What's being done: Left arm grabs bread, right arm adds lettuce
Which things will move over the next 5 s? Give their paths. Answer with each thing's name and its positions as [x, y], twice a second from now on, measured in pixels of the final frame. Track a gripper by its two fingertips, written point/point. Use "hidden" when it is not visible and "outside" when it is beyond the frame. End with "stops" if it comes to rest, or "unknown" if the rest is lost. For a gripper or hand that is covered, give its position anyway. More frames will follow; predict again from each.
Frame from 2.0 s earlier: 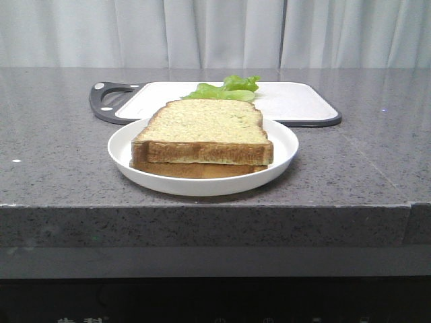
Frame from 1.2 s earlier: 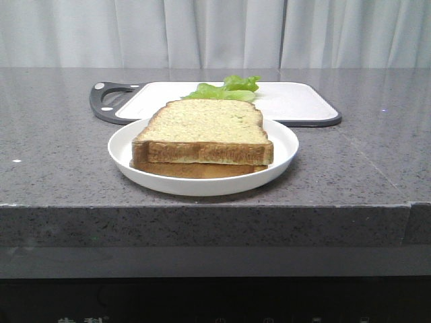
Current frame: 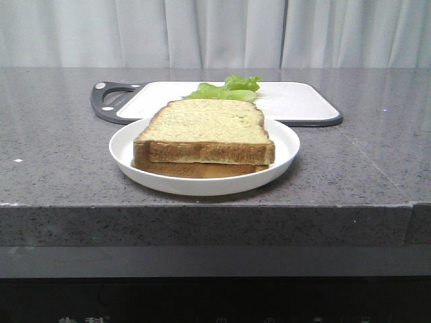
thick bread slice: [203, 131] [203, 131] [203, 131] [203, 131] [203, 131] [207, 131] [215, 131] [208, 127] [221, 45] hidden hidden
white round plate: [203, 153] [203, 153] [203, 153] [203, 153] [203, 153] [206, 153] [213, 153] stops
thick bread slice: [201, 148] [201, 148] [201, 148] [201, 148] [201, 148] [204, 148] [211, 148] stops
robot's left gripper: outside outside outside outside [166, 81]/[202, 37] [193, 113]/[227, 79] [202, 107]/[220, 90] [201, 90]/[204, 87] outside outside outside

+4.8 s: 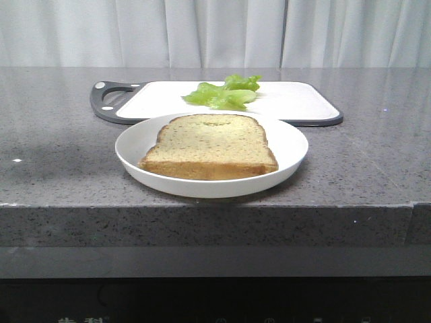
green lettuce leaf: [222, 94] [222, 94] [222, 94] [222, 94] [221, 94] [221, 94] [220, 93] [220, 70] [221, 36] [220, 50] [218, 109]
robot's right gripper: outside outside [257, 40]/[295, 41] [219, 77]/[253, 77] [213, 110]/[246, 110] [217, 106]/[235, 106] [220, 104]/[224, 104] [218, 82]/[221, 82] [223, 21]/[227, 22] [226, 39]/[230, 40] [222, 116]/[227, 116]

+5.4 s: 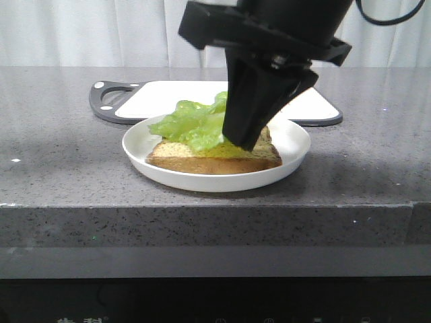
thick bread slice: hidden hidden hidden hidden hidden hidden [209, 79] [208, 93] [207, 107] stops
green lettuce leaf: [207, 123] [208, 126] [208, 126] [208, 126] [208, 126] [208, 127] [208, 128] [209, 130] stops
robot's left gripper: outside outside outside outside outside outside [192, 48]/[194, 44] [189, 74]/[193, 67] [177, 99]/[204, 54] [136, 55]/[156, 11] [124, 18]/[124, 18]
robot's right gripper: [222, 143]/[226, 143] [214, 159]/[244, 157] [212, 90]/[260, 92] [327, 31]/[333, 30] [417, 12]/[417, 12] outside stops

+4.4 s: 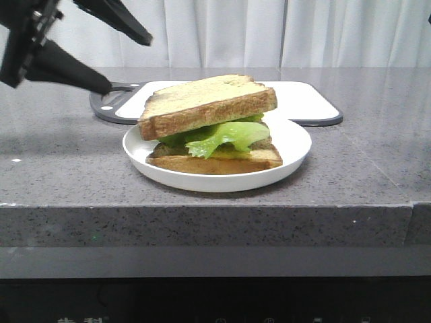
robot's left gripper: [140, 66]/[164, 17] [134, 21]/[134, 20] outside outside stops

